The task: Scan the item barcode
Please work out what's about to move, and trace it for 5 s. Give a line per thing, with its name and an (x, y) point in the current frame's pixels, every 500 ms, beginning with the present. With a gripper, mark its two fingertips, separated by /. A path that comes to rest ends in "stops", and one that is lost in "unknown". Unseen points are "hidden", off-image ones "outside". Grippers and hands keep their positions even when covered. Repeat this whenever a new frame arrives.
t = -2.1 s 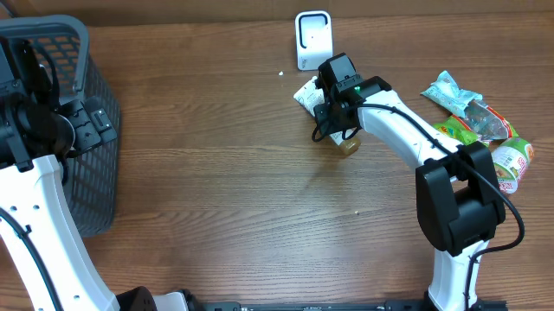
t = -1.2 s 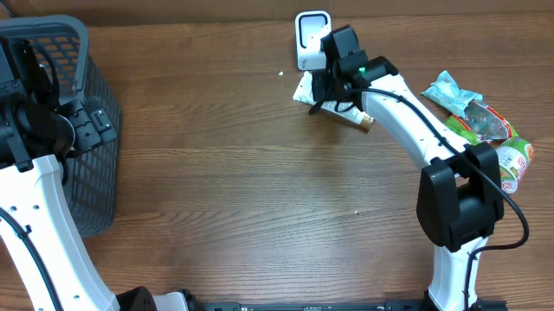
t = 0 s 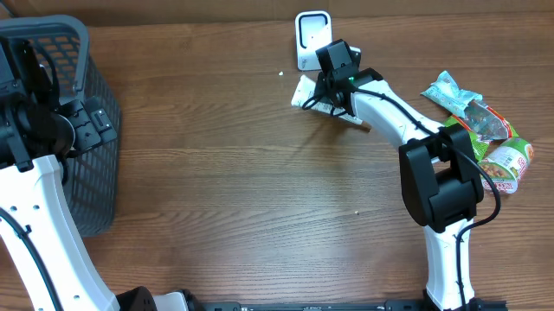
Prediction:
white tube with gold cap: (331, 105) (324, 149) (324, 151) (324, 151) (324, 149) (323, 143) (323, 138) (323, 134) (318, 126) stops
robot's right gripper: (332, 94)/(332, 94) (325, 134)/(325, 134) (331, 126)/(337, 128) (315, 143)/(337, 168) (301, 146)/(324, 164) (306, 137)/(328, 154) (303, 147)/(319, 157) (299, 129)/(327, 144) (294, 118)/(320, 138) (296, 136)/(315, 146) (295, 127)/(315, 137)

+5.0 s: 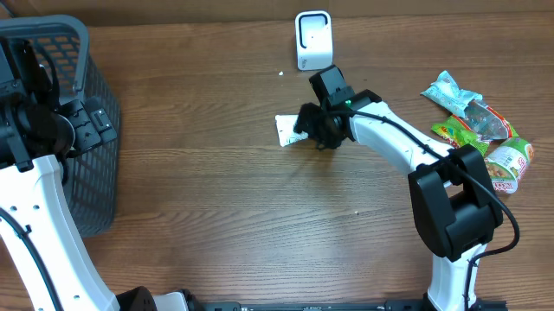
white tube with gold cap: (318, 122) (319, 121) (321, 120) (326, 121) (333, 124) (333, 124) (333, 124) (339, 110) (346, 79) (341, 50) (336, 21)
robot's right gripper: (295, 127)/(315, 137) (292, 111)/(321, 133) (297, 114)/(323, 132) (310, 135)/(338, 142) (326, 122)/(351, 131) (327, 122)/(347, 128) (331, 128)/(336, 129) (339, 132)/(341, 132) (345, 54)/(348, 53) (356, 2)/outside (342, 21)/(343, 19)

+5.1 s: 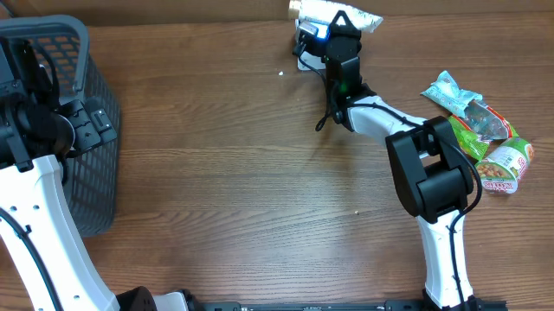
white tube with gold cap: (335, 16) (337, 21) (339, 27) (328, 29) (330, 29) hidden hidden (507, 153) (507, 193) (502, 204) (504, 211)
robot's right gripper: (342, 17)/(343, 16) (349, 29)/(350, 27) (345, 30)/(346, 28) (330, 32)/(330, 31) (335, 32)/(336, 30) (363, 19)/(365, 17) (450, 88)/(452, 90) (513, 148)/(514, 150) (508, 191)/(508, 193) (498, 180)/(507, 210) (474, 143)/(493, 173)

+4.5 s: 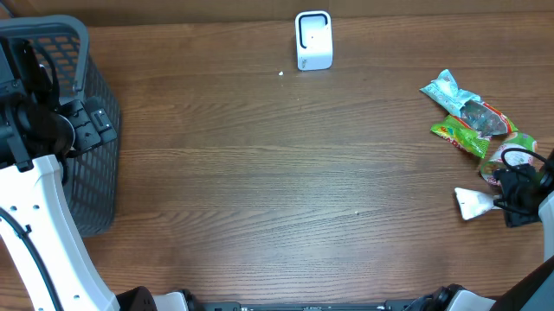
white tube with gold cap: (502, 204) (504, 211) (506, 216) stops
robot's right gripper: (498, 180)/(507, 210) (474, 143)/(493, 173) (402, 156)/(432, 168) (386, 164)/(423, 168) (397, 159)/(437, 158) (417, 138)/(466, 141) (420, 153)/(478, 140) (400, 177)/(449, 165) (396, 182)/(444, 169) stops

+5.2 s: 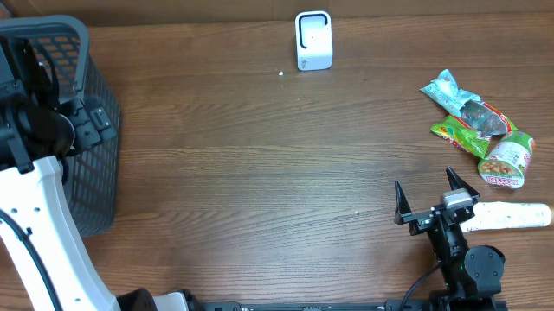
robot's left gripper: (42, 150)/(99, 124) (64, 119)/(125, 96) (113, 136)/(165, 123) (141, 171)/(189, 164) (152, 185)/(198, 181) stops

